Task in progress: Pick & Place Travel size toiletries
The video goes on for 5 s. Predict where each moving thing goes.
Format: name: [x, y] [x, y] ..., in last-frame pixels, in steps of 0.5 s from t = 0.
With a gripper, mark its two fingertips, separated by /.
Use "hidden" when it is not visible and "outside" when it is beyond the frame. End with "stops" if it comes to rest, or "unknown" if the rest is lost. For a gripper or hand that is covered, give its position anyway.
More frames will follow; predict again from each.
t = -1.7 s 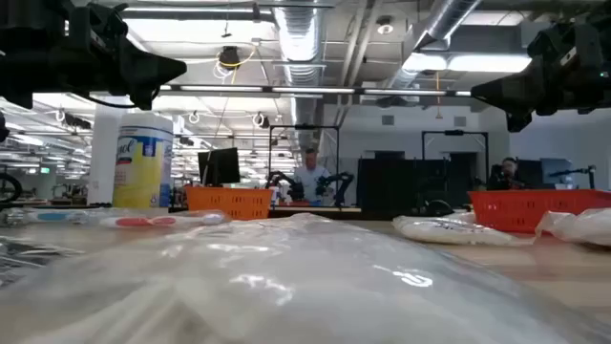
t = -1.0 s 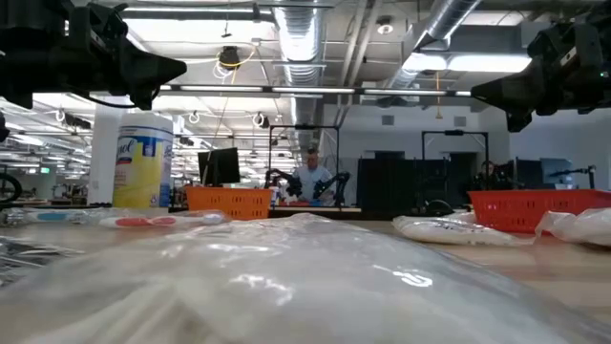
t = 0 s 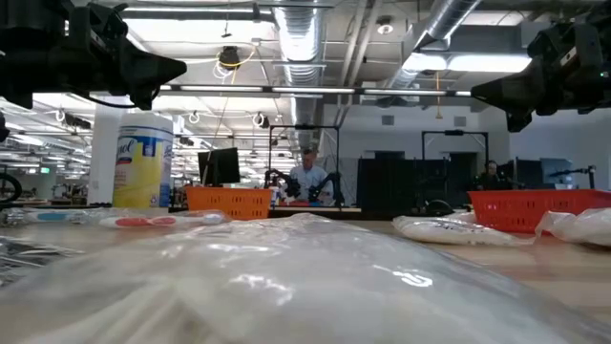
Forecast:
robot's left gripper: [186, 67]/[186, 67] [186, 68]/[186, 67] [186, 68]/[186, 67] [180, 29]/[180, 29] outside outside outside outside outside outside [224, 1]/[224, 0]
robot's right gripper: [472, 93]/[472, 93] [472, 93]/[472, 93] [472, 93]/[472, 93] [472, 93]/[472, 93] [472, 93]/[472, 93] [472, 93]/[472, 93] [472, 92]/[472, 92] [489, 13]/[489, 13] [494, 6]/[494, 6] [480, 39]/[480, 39] [480, 72]/[480, 72]

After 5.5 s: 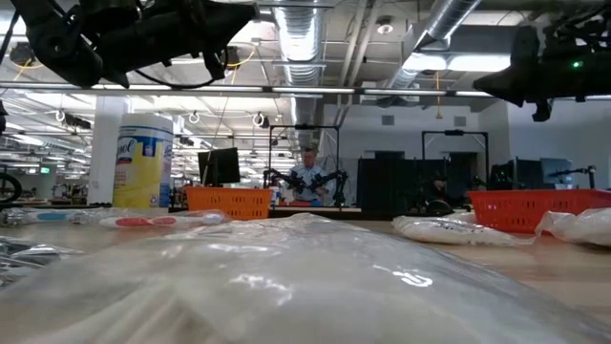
robot's left gripper: [254, 10]/[254, 10] [255, 15]/[255, 15] [260, 35]/[260, 35] [280, 75]/[280, 75] [277, 64]/[277, 64] [274, 51]/[274, 51] [274, 51]/[274, 51] [274, 51]/[274, 51] [274, 49]/[274, 49] stops
robot's right gripper: [475, 83]/[475, 83] [455, 89]/[455, 89] [435, 111]/[435, 111] [411, 142]/[411, 142] [410, 185]/[410, 185] [409, 203]/[409, 203] [416, 205]/[416, 205] [418, 206]/[418, 206] [418, 226]/[418, 226] [379, 222]/[379, 222] [366, 226]/[366, 226]

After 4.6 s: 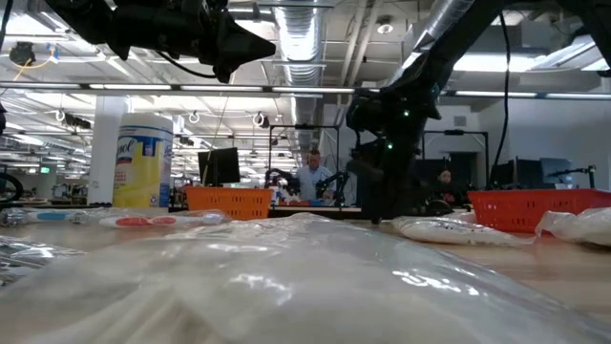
plastic-wrapped comb: [395, 225] [388, 225] [382, 226] [379, 227] [379, 227] [379, 227] [379, 227] [379, 227] [379, 227] [379, 227] [374, 227]
robot's left gripper: [274, 49]/[274, 49] [273, 41]/[273, 41] [273, 38]/[273, 37] [291, 74]/[291, 74] [322, 108]/[322, 107] [347, 158]/[347, 158] [349, 183]/[349, 183] [354, 204]/[354, 204] [350, 210]/[351, 210] [350, 212]/[350, 212] [343, 219]/[343, 219]
robot's right gripper: [374, 223]/[374, 223] [365, 227]/[365, 227] [355, 206]/[355, 206] [374, 164]/[374, 164] [387, 115]/[387, 115] [390, 141]/[390, 141] [398, 178]/[398, 178] [398, 177]/[398, 177] [394, 175]/[394, 175] stops

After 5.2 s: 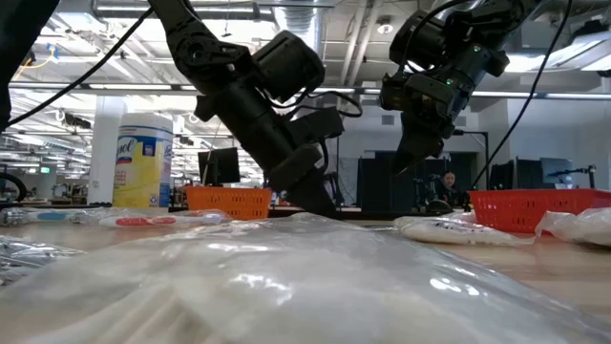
plastic-wrapped comb: [370, 227] [355, 227] hidden hidden hidden hidden hidden hidden hidden hidden hidden
robot's left gripper: [338, 223]/[338, 223] [321, 238]/[321, 238] [279, 254]/[278, 254] [274, 203]/[274, 203] [293, 184]/[293, 184] [322, 165]/[322, 165] [316, 177]/[316, 177] [319, 174]/[319, 174] [320, 171]/[320, 171] [327, 146]/[327, 146] [327, 37]/[327, 37]
robot's right gripper: [391, 173]/[391, 173] [391, 173]/[391, 173] [391, 173]/[391, 173] [389, 171]/[389, 171] [353, 109]/[353, 109] [348, 62]/[348, 62] [309, 87]/[309, 87] [347, 173]/[347, 173] [342, 178]/[342, 178] [342, 178]/[342, 178] [337, 172]/[337, 172]

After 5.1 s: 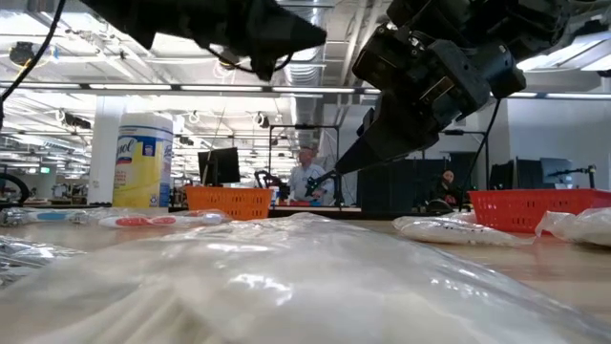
robot's left gripper: [323, 40]/[323, 40] [319, 90]/[319, 89] [320, 99]/[320, 98] [322, 94]/[322, 94] [323, 92]/[323, 92] [324, 89]/[324, 89] [327, 79]/[327, 78] [306, 100]/[306, 100] [324, 170]/[324, 169] [311, 211]/[311, 211] [300, 222]/[300, 222]
robot's right gripper: [336, 171]/[336, 171] [317, 146]/[317, 146] [321, 154]/[321, 154] [320, 155]/[320, 155] [320, 155]/[320, 155] [330, 169]/[330, 169] [334, 170]/[334, 170] [346, 130]/[346, 130] [348, 146]/[348, 146] [352, 163]/[347, 168] [355, 178]/[347, 182]

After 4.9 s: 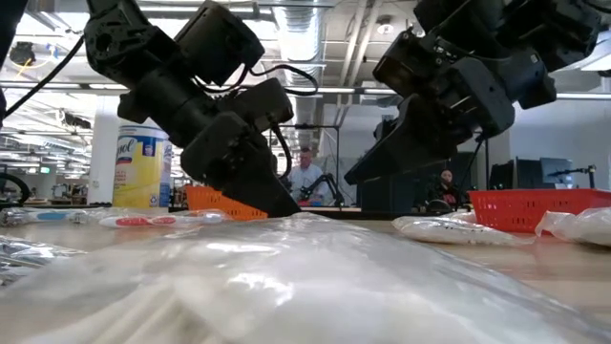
plastic-wrapped comb: hidden hidden [336, 227] [335, 227] [330, 226] [324, 224] [320, 223] [320, 208] [343, 178] [443, 114] [531, 131]
robot's left gripper: [303, 220]/[303, 220] [294, 229]/[294, 229] [291, 233]/[291, 233] [291, 234]/[291, 234] [290, 235]/[290, 235] [291, 235]/[291, 235] [291, 235]/[290, 235] [290, 236]/[289, 236] [267, 176]/[267, 176] [254, 119]/[254, 119] [257, 103]/[257, 103]
robot's right gripper: [354, 178]/[347, 182] [352, 192]/[343, 191] [334, 223]/[326, 215] [340, 229]/[333, 213] [342, 224]/[338, 208] [333, 218]/[330, 206] [294, 251]/[294, 233] [306, 251]/[305, 248] [326, 186]/[326, 185] [424, 123]/[424, 123] [510, 142]/[510, 142]

